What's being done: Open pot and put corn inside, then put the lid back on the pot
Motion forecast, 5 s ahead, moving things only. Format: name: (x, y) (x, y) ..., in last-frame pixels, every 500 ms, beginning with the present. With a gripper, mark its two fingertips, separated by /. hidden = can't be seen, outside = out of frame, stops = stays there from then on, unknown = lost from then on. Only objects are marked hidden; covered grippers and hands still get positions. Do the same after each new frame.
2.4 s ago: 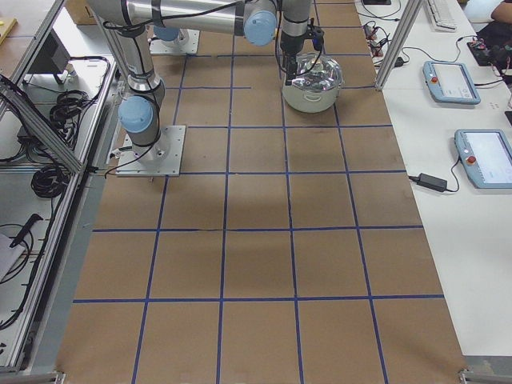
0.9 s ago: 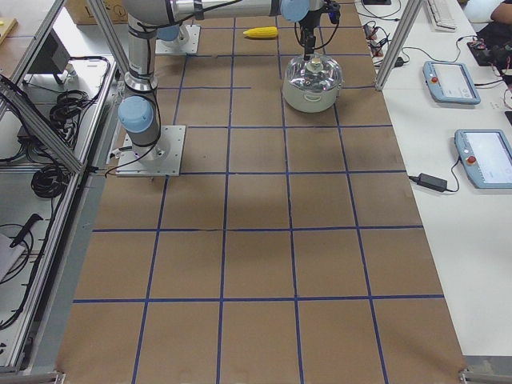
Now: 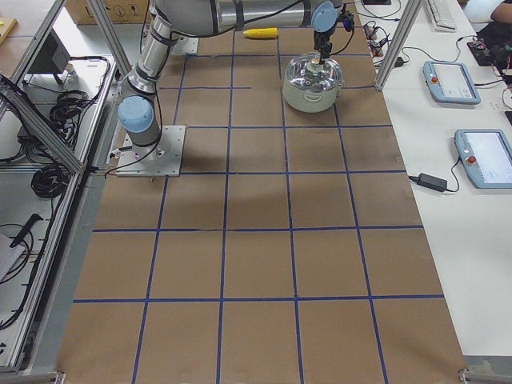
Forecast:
glass pot lid: (314, 72) (314, 72) (314, 72) (314, 71) (313, 68) (305, 67) (295, 79) (294, 83) stops
robot's left gripper: outside outside outside outside outside outside (269, 3)/(269, 12) (268, 16)/(268, 25) (267, 27)/(267, 35) (269, 31)/(269, 35) (280, 27)/(281, 31)
robot's right gripper: (316, 50)/(321, 64) (314, 54)/(318, 68) (313, 57)/(317, 68) (315, 59)/(317, 66) (314, 55)/(316, 62) (304, 51)/(307, 60) (294, 65)/(297, 74) (294, 69)/(296, 79) stops

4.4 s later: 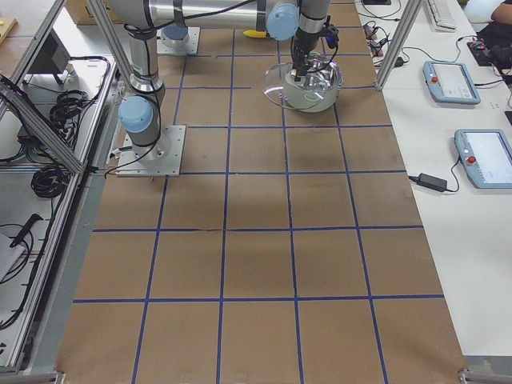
glass pot lid: (294, 86) (295, 86) (295, 86) (296, 87) (296, 90) (297, 93) (297, 89) (297, 85) (303, 79) (309, 73) (314, 70)
yellow corn cob: (261, 33) hidden hidden hidden hidden (319, 64) (316, 72) (313, 81) stops
robot's left gripper: (268, 31)/(268, 35) (279, 27)/(279, 31) (299, 24)/(299, 28) (315, 30)/(315, 34) (325, 46)/(326, 49) (324, 62)/(324, 65) (323, 62)/(323, 71) (323, 35)/(325, 45) (303, 8)/(306, 17) outside outside
robot's right gripper: (295, 71)/(297, 80) (295, 72)/(298, 81) (295, 72)/(298, 81) (296, 72)/(298, 82) (298, 78)/(300, 88) (298, 80)/(300, 90) (298, 80)/(300, 90) (299, 72)/(301, 81) (306, 50)/(309, 58) (313, 52)/(316, 59) (314, 57)/(317, 64)

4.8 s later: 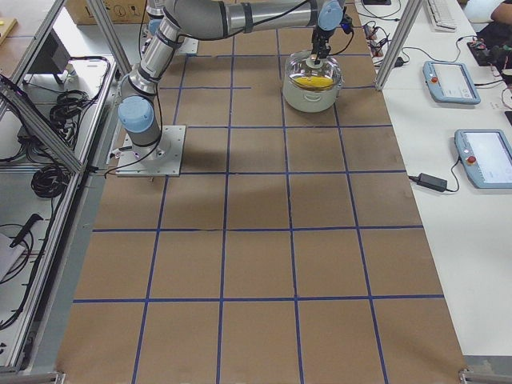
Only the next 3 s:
robot's right gripper: (313, 56)/(317, 63) (315, 57)/(319, 64) (317, 54)/(321, 63) (316, 47)/(322, 60) (307, 47)/(313, 61) (294, 58)/(298, 74) (288, 64)/(291, 80)

